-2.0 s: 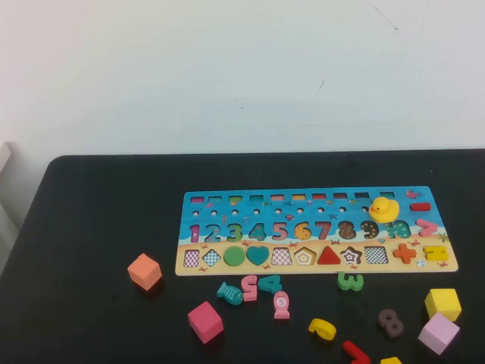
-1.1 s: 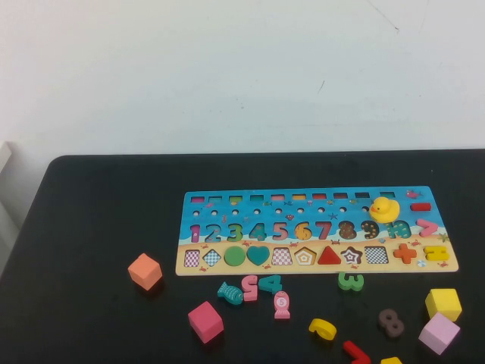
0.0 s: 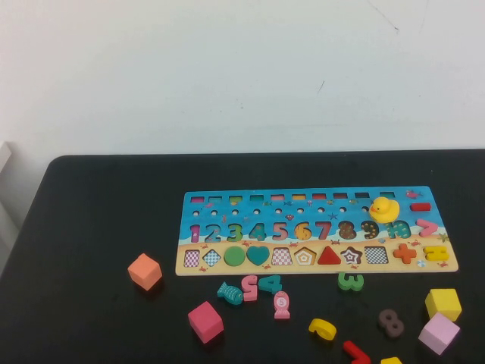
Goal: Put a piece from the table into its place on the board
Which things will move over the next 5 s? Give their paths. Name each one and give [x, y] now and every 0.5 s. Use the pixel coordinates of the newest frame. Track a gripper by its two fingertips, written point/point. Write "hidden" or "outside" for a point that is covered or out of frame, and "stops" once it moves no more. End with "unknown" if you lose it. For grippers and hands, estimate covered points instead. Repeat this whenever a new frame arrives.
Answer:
robot's right gripper: outside outside outside [410, 356]/[433, 341] outside outside/[402, 360] outside [376, 362]/[413, 359] [383, 360]/[421, 358] [380, 359]/[418, 359] [381, 357]/[414, 357]

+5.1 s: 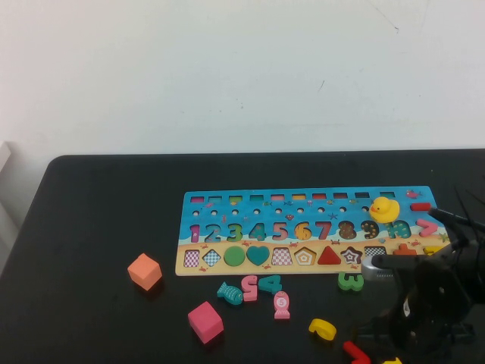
yellow pentagon piece: [391, 362] hidden hidden hidden [365, 304] [326, 263] [301, 251] [297, 253] [308, 255] stops
robot's right gripper: [380, 356]/[413, 356] outside outside outside [350, 306]/[373, 298] [300, 267]/[321, 262] [288, 258]/[308, 254] [283, 259]/[304, 256] [296, 262]/[317, 259] [300, 257]/[321, 254] [293, 240]/[318, 237]

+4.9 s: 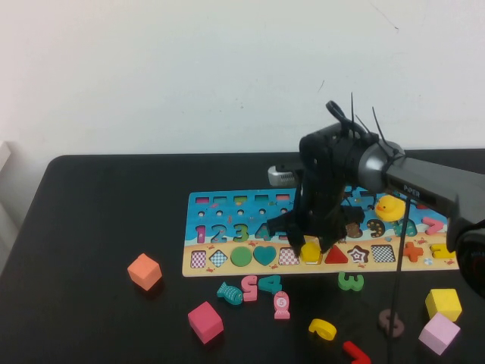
robot's right gripper: [296, 251]/[321, 247] [287, 225]/[295, 223] [290, 246]/[291, 246] [297, 247]/[298, 247] [297, 245]/[298, 245] [313, 106]/[315, 106] [282, 74]/[284, 73] [431, 142]/[433, 141] outside outside outside

